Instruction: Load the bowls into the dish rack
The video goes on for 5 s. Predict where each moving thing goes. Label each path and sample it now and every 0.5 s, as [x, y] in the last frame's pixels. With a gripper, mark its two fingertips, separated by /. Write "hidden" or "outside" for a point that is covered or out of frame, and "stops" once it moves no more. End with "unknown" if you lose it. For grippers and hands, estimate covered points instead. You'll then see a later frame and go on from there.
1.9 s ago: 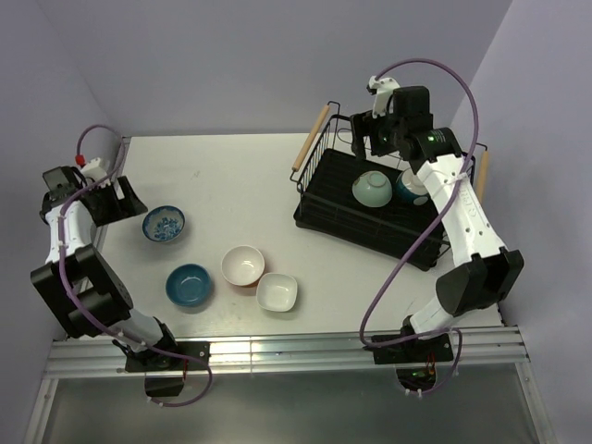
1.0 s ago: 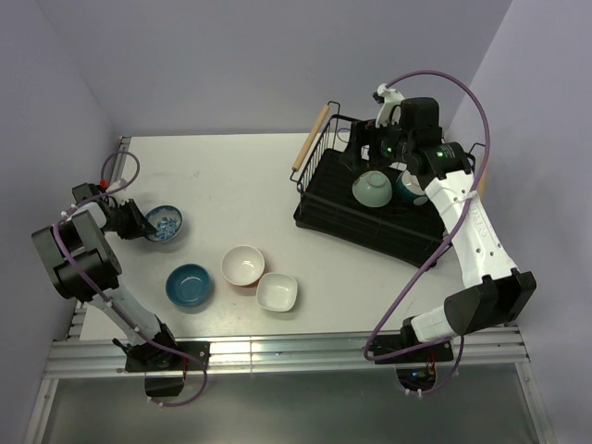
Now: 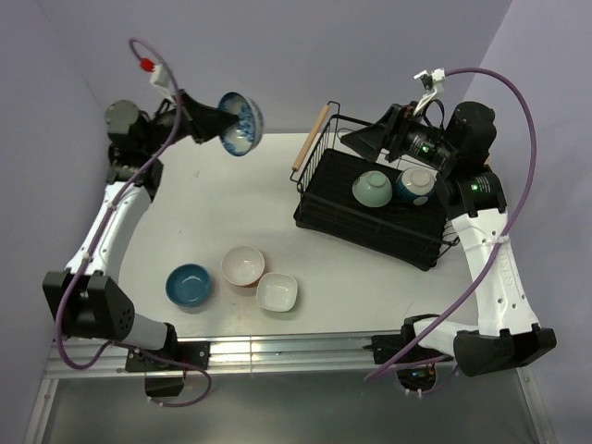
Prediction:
blue-and-white patterned bowl: [240, 124] [307, 141] [313, 143] [314, 143] [314, 144] [314, 146] [333, 144] [359, 144] [354, 148] [345, 153] [343, 154]
robot's left gripper: [237, 116]/[238, 116] [308, 135]/[308, 135] [315, 137]/[315, 137] [316, 138]/[316, 138] [316, 139]/[317, 139] [317, 141]/[320, 142] [291, 132]/[300, 136] [234, 113]/[247, 117] [203, 126]/[217, 125] [187, 128]/[202, 126] [183, 131]/[198, 127]
robot's right gripper: [343, 136]/[360, 132] [335, 142]/[349, 142] [322, 151]/[334, 148] [320, 151]/[331, 149] [319, 150]/[330, 149] [317, 153]/[329, 152] [341, 143]/[357, 139] [354, 146]/[375, 139] [343, 151]/[364, 142] [334, 163]/[353, 151] [336, 163]/[354, 149]

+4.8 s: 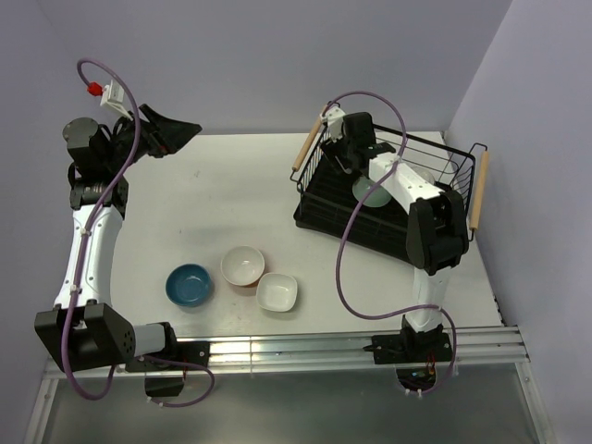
pale green bowl: [372, 189] [372, 189] [372, 189] [372, 189] [372, 189] [372, 189] [372, 189] [374, 183] [377, 178] [379, 172] [379, 172]
robot's left gripper: [184, 129]/[199, 126] [182, 130]/[197, 127] [181, 130]/[197, 127] [181, 130]/[196, 127] [181, 130]/[196, 127] [181, 130]/[196, 127] [180, 129]/[196, 127] [181, 134]/[197, 131] [181, 135]/[197, 132] [182, 135]/[197, 133] [181, 139]/[198, 137]
robot's right gripper: [336, 163]/[354, 149] [337, 166]/[353, 150] [341, 170]/[356, 152] [342, 172]/[356, 154] [341, 176]/[358, 154] [340, 179]/[358, 157] [353, 166]/[368, 153] [359, 188]/[366, 185] [359, 199]/[364, 197] [366, 182]/[371, 179] [363, 181]/[372, 177]

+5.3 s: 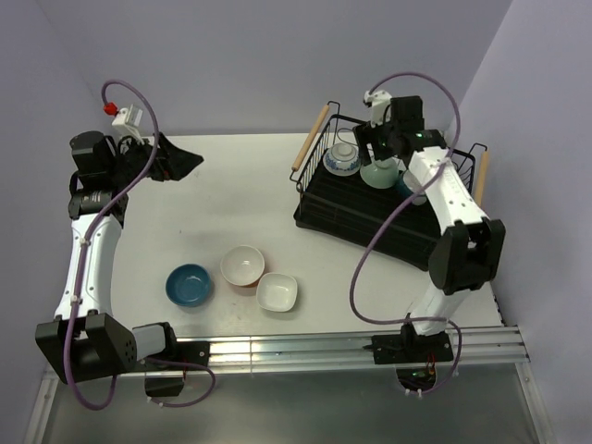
orange bowl with white inside: [243, 266] [243, 266] [242, 265] [239, 264] [248, 238] [270, 181] [292, 152] [298, 150] [301, 152] [311, 151] [337, 154]
robot's left gripper: [181, 156]/[201, 158] [183, 217]/[202, 231] [216, 240]/[230, 257] [229, 247]/[232, 251] [222, 223]/[222, 223] [245, 146]/[245, 146] [283, 143]/[283, 143] [288, 144]/[288, 144] [291, 145]/[291, 145] [288, 146]/[294, 148] [259, 141]/[272, 144]
robot's right gripper: [361, 156]/[383, 146] [369, 146]/[402, 130] [356, 185]/[383, 178] [355, 183]/[382, 182] [345, 181]/[366, 180] [343, 170]/[360, 169] [328, 157]/[343, 162] [305, 157]/[321, 160] [302, 159]/[315, 161] [306, 158]/[320, 158] [338, 162]/[358, 152]

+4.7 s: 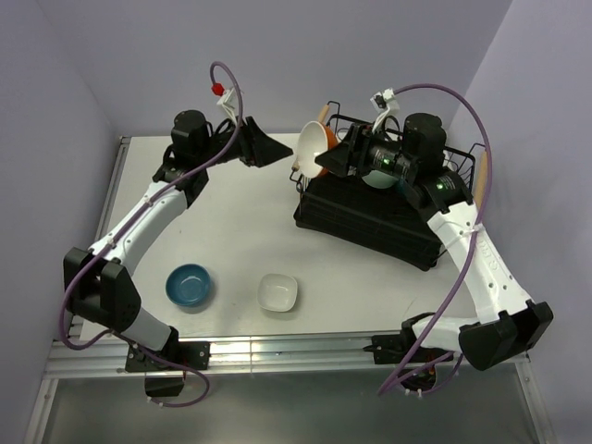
orange bowl with white inside: [317, 150] [351, 157] [356, 166] [348, 174] [343, 176] [338, 178] [334, 179] [333, 179] [329, 190] [325, 197] [324, 199]
robot's left gripper: [280, 147]/[291, 150] [253, 139]/[266, 143] [238, 136]/[253, 139] [232, 139]/[247, 141] [230, 138]/[245, 141] [230, 141]/[245, 144] [229, 142]/[244, 145] [228, 143]/[243, 146] [226, 142]/[242, 145] [212, 148]/[229, 151] [163, 214]/[182, 221]
robot's right gripper: [317, 157]/[333, 154] [344, 165]/[365, 153] [345, 176]/[365, 163] [339, 186]/[355, 170] [337, 188]/[350, 170] [332, 191]/[343, 172] [331, 192]/[341, 172] [329, 194]/[341, 170] [327, 198]/[339, 173] [327, 195]/[341, 169] [356, 156]/[382, 137]

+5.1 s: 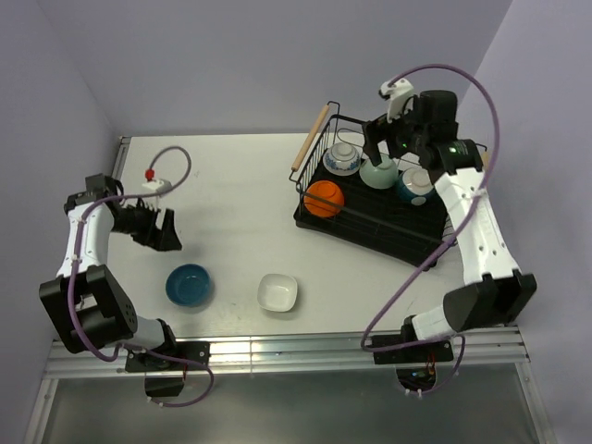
plain blue bowl: [189, 285] [189, 284] [191, 264] [208, 173] [282, 160] [331, 154] [336, 156] [336, 155] [359, 160] [388, 174] [387, 186]
robot's left gripper: [163, 238]/[181, 246] [167, 267]/[181, 278] [181, 272]/[181, 272] [201, 159]/[201, 159] [289, 141]/[289, 141] [333, 151]/[333, 151] [333, 152]/[333, 152] [331, 155]/[336, 157] [314, 151]/[326, 155] [269, 129]/[285, 133] [255, 137]/[273, 140]
robot's right gripper: [363, 148]/[392, 131] [363, 157]/[392, 147] [358, 170]/[385, 169] [356, 166]/[379, 166] [355, 159]/[376, 159] [342, 160]/[360, 163] [336, 164]/[349, 165] [337, 164]/[350, 165] [356, 163]/[373, 163] [374, 175]/[394, 175] [377, 189]/[396, 185]

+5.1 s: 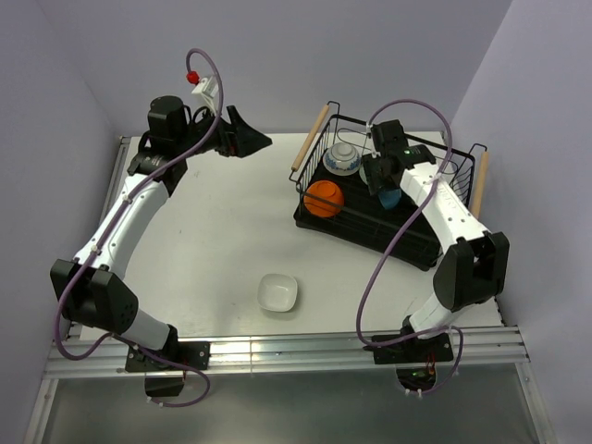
plain blue bowl: [386, 188] [377, 196] [371, 199] [366, 207] stops
white square bowl: [277, 292] [277, 292] [277, 292] [277, 292] [277, 292] [277, 292] [277, 292] [279, 292] [286, 269] [302, 208] [308, 203]
robot's left gripper: [253, 137]/[271, 140] [250, 142]/[267, 144] [247, 141]/[264, 144] [244, 142]/[262, 145] [232, 184]/[248, 201] [252, 242]/[259, 268] [275, 264]/[275, 287] [280, 281]/[280, 281] [290, 253]/[290, 253] [294, 188]/[294, 188] [304, 187]/[304, 187]
robot's right gripper: [377, 191]/[395, 186] [369, 199]/[385, 192] [363, 203]/[380, 193] [354, 211]/[380, 195] [350, 175]/[381, 162] [385, 151]/[421, 146] [377, 171]/[410, 167] [376, 172]/[408, 169] [364, 182]/[392, 178] [348, 200]/[366, 197] [338, 203]/[348, 207]

